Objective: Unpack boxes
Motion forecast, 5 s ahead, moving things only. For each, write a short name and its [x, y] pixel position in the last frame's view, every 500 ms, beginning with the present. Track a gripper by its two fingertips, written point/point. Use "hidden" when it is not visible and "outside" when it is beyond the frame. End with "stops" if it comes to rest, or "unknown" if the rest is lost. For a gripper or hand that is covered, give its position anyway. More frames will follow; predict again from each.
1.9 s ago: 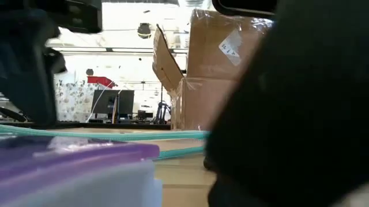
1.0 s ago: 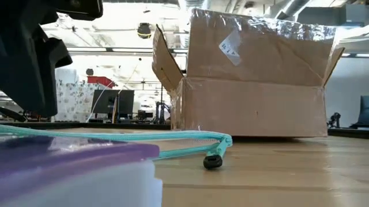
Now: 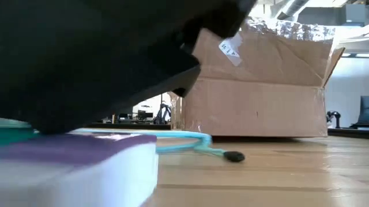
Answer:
pill organizer with colored lids: [72, 169] [71, 159] [71, 149] [69, 143] [68, 143] [55, 141] [24, 134] [24, 134] [25, 134] [18, 134] [16, 134]
mesh pouch with teal zipper: [101, 140] hidden hidden hidden hidden hidden [36, 130] stops
robot's left gripper: [25, 121]/[8, 119] [10, 122]/outside [14, 90]/[1, 83] [48, 129]/[40, 129] outside [7, 97]/outside outside outside outside outside outside
robot's right gripper: [38, 187]/[73, 181] [107, 127]/[116, 122] [118, 101]/[127, 99] [129, 116]/[134, 112] [130, 121]/[134, 115] [145, 162]/[152, 153] [37, 147]/[59, 146] outside/[19, 109] outside outside [72, 62]/[81, 66]

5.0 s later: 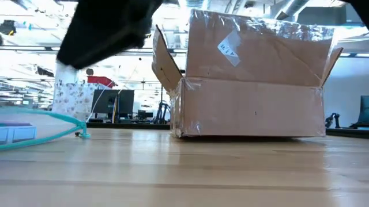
mesh pouch with teal zipper: [36, 127] [32, 124] [33, 127] [35, 132] [37, 135] stops
robot's left gripper: outside outside outside [141, 22]/[143, 17] [157, 37]/[157, 35] [138, 64]/[139, 62] [142, 82]/[143, 79] [138, 99]/[138, 97] stops
robot's right gripper: [72, 62]/[81, 66] [117, 51]/[120, 56] outside [240, 9]/[238, 12] [230, 71]/[231, 72] [229, 97]/[231, 98] [242, 100]/[244, 101] [230, 118]/[229, 117] [229, 138]/[228, 134] [217, 111]/[218, 111] [225, 147]/[225, 144]

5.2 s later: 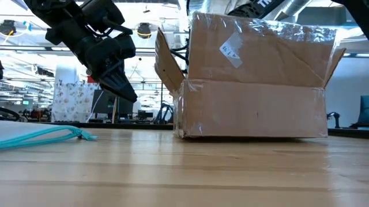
large taped cardboard box: [251, 81] [259, 82] stops
robot's left gripper: [136, 100]/[136, 98] [135, 100]/[135, 97] [121, 58]/[120, 49] [122, 21]/[122, 11] [123, 22]/[122, 13] [126, 21]/[126, 13] [127, 20]/[127, 11] [127, 20]/[127, 11] [128, 21]/[128, 13] [135, 40]/[134, 35] [132, 69]/[132, 67]
robot's right gripper: [226, 146]/[226, 145] [220, 103]/[220, 103] [215, 28]/[215, 28] outside outside outside outside outside outside outside [220, 77]/[222, 78]

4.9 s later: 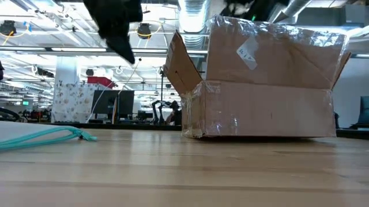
large taped cardboard box: [261, 82] [261, 82] [259, 82] [251, 80] [246, 79] [243, 80] [245, 80] [250, 78] [248, 79] [251, 79] [253, 79]
robot's left gripper: [134, 63]/[134, 61] [145, 84]/[147, 82] [142, 105]/[144, 102] [144, 103]/[146, 100] [154, 105]/[156, 102] [155, 109]/[155, 107] [154, 109]/[155, 107] [154, 110]/[155, 107] [154, 109]/[155, 107] [153, 110]/[154, 108] [146, 98]/[145, 96]
robot's right gripper: [222, 70]/[225, 72] [210, 111]/[211, 114] [202, 113]/[198, 113] [192, 114]/[188, 113] [178, 119]/[175, 117] [177, 126]/[173, 124] [179, 119]/[176, 118] [181, 111]/[178, 111] [183, 129]/[179, 127] [197, 119]/[192, 119] [226, 46]/[222, 54]

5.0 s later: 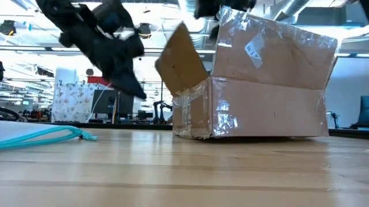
large taped cardboard box: [253, 79] [253, 79] [253, 80] [254, 83] [255, 83] [253, 83] [250, 82] [250, 81] [250, 81] [248, 81] [240, 78]
small white wrapped item: hidden [251, 14] hidden [325, 33] hidden hidden hidden hidden hidden hidden hidden
robot's left gripper: [146, 98]/[145, 96] [119, 44]/[118, 38] [105, 60]/[102, 54] [94, 61]/[90, 55] [90, 70]/[87, 64] stops
robot's right gripper: [226, 46]/[222, 54] [278, 7]/[275, 20] [294, 38]/[289, 52] [325, 19]/[315, 38] outside outside outside outside/[281, 7] [220, 97]/[219, 94] [220, 136]/[216, 129] [222, 134]/[218, 132]

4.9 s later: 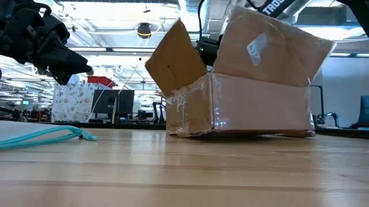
large taped cardboard box: [239, 78] [247, 79] [250, 79] [249, 78] [245, 78] [243, 78] [242, 79] [241, 79] [240, 79] [239, 86] [237, 95]
small flat brown box: hidden hidden hidden hidden hidden hidden hidden [261, 29] [264, 12] hidden hidden
robot's right gripper: [221, 142]/[216, 138] [238, 123]/[231, 128] [236, 120]/[228, 120] [244, 137]/[231, 135] [247, 134]/[233, 133] [248, 142]/[238, 141] [242, 113]/[233, 115] [264, 58]/[257, 64] outside outside outside

